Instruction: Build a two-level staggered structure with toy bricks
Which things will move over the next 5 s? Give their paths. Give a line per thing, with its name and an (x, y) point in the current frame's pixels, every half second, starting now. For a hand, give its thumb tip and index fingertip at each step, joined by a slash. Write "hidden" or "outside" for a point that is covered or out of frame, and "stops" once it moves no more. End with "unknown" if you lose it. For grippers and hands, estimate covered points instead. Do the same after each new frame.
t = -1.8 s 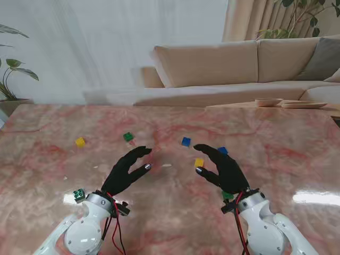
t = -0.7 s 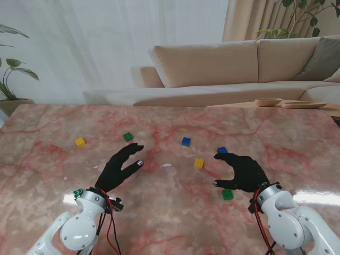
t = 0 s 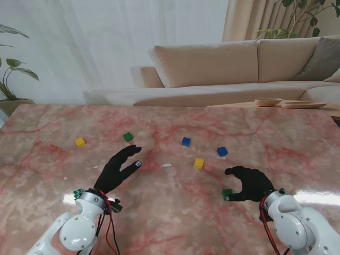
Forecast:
green toy brick: (227, 194) (227, 194) (227, 193) (228, 194) (228, 193) (217, 188) (194, 181) (179, 182) stops
right hand: (226, 198)/(225, 172) (230, 200)/(225, 178) (231, 199)/(225, 183) (230, 200)/(225, 187) (229, 199)/(226, 186) (218, 193)/(216, 181) (194, 187)/(193, 175) (178, 188)/(177, 176) stops

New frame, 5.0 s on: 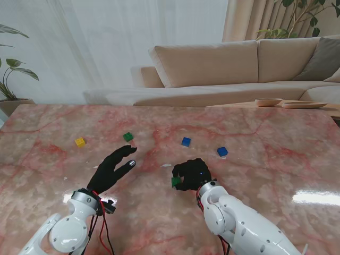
left hand: (134, 162)/(137, 148) (134, 163)/(136, 149) (134, 163)/(137, 149) (135, 165)/(137, 150) (124, 167)/(125, 151) (113, 169)/(112, 152) (87, 190)/(83, 166) (78, 202)/(74, 177) (75, 206)/(73, 183) (76, 206)/(76, 186) (77, 204)/(78, 188)
right hand: (176, 188)/(175, 176) (175, 188)/(174, 176) (170, 184)/(173, 164) (179, 179)/(182, 152) (193, 180)/(196, 155) (207, 181)/(209, 158) (206, 183)/(209, 160) (205, 183)/(207, 161) stops

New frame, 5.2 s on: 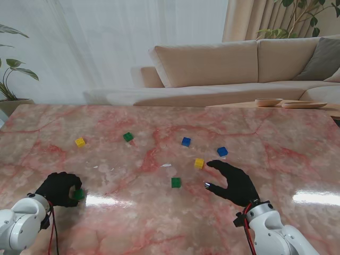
green toy brick: (79, 195) (79, 195) (88, 192) (126, 174) (151, 178) (160, 181) (164, 183) (166, 183) stops
left hand: (77, 203)/(78, 189) (76, 202)/(78, 189) (86, 199)/(87, 186) (125, 181)/(126, 169) (150, 184)/(151, 172) (159, 187)/(159, 175) (164, 188)/(164, 176) (166, 188)/(166, 176) stops

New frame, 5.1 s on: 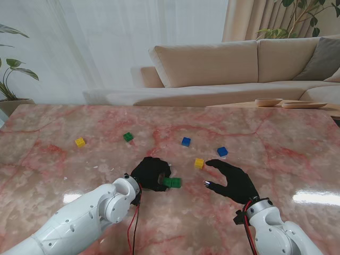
left hand: (167, 189)/(167, 176) (167, 189)/(167, 176) (168, 189)/(168, 176) (169, 188)/(168, 176) (171, 189)/(169, 175) (166, 184)/(165, 166) (158, 174)/(156, 153) (150, 172)/(148, 151) (147, 173)/(145, 152) (143, 172)/(141, 151) (142, 173)/(140, 153)
right hand: (205, 184)/(206, 163) (205, 184)/(205, 163) (205, 184)/(205, 164) (204, 185)/(204, 164) (204, 185)/(204, 164) (203, 183)/(203, 162) (202, 178)/(202, 158) (201, 174)/(201, 155) (200, 170)/(204, 148) (198, 171)/(203, 148) (195, 170)/(200, 149)

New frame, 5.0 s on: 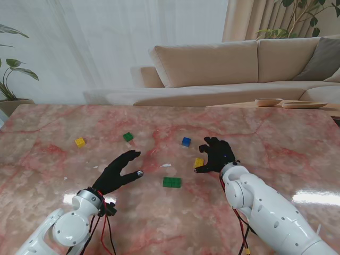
yellow toy brick: (199, 163) (199, 163) (198, 166) (196, 170) (193, 175) (187, 180) (185, 182) stops
right hand: (195, 170)/(200, 149) (195, 171)/(200, 154) (195, 173)/(199, 159) (194, 177)/(196, 164) (192, 181)/(193, 169) (187, 186)/(186, 174) (185, 187)/(184, 175) (183, 189)/(183, 175) (182, 190)/(182, 175) (182, 187)/(185, 161) (186, 176)/(191, 147)

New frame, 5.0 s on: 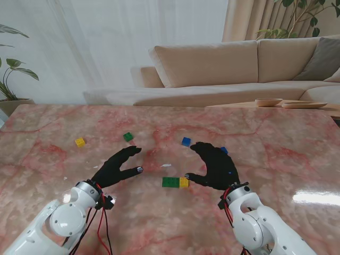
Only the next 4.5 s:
left hand: (142, 169)/(141, 149) (121, 153)/(120, 138) (100, 142)/(96, 129) (93, 143)/(87, 128) (87, 148)/(79, 132) (85, 151)/(78, 137) (84, 150)/(81, 136) (83, 151)/(82, 138) (81, 151)/(81, 139) (79, 151)/(80, 140)
right hand: (186, 176)/(191, 147) (185, 175)/(190, 147) (184, 176)/(189, 149) (183, 177)/(188, 150) (183, 178)/(187, 152) (182, 181)/(186, 154) (182, 181)/(185, 155) stops

